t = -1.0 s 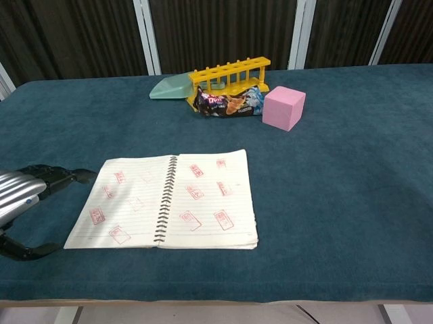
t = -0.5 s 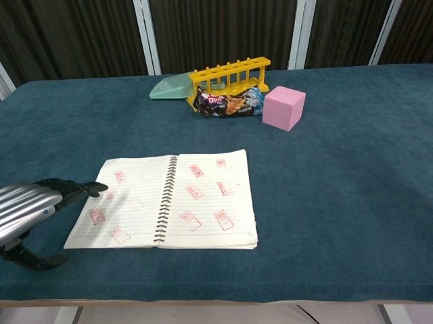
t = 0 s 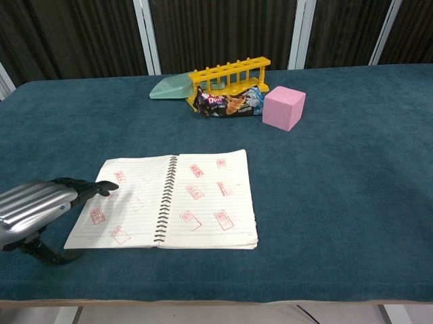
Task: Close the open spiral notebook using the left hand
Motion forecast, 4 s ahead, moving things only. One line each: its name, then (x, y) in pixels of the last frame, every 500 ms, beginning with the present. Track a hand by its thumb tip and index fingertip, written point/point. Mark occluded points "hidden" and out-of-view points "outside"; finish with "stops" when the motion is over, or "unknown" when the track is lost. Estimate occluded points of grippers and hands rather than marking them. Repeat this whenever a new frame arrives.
spiral notebook with brown cover: (167, 201) (172, 198) (179, 193) (183, 188) (169, 179) (178, 176) (190, 183) stops
silver and black robot hand: (84, 252)/(119, 186) (93, 245)/(124, 183) (104, 204)/(129, 175) (112, 183)/(132, 173) (103, 147)/(116, 148) (145, 161)/(169, 152) (185, 167)/(229, 110) (155, 146)/(178, 98) outside

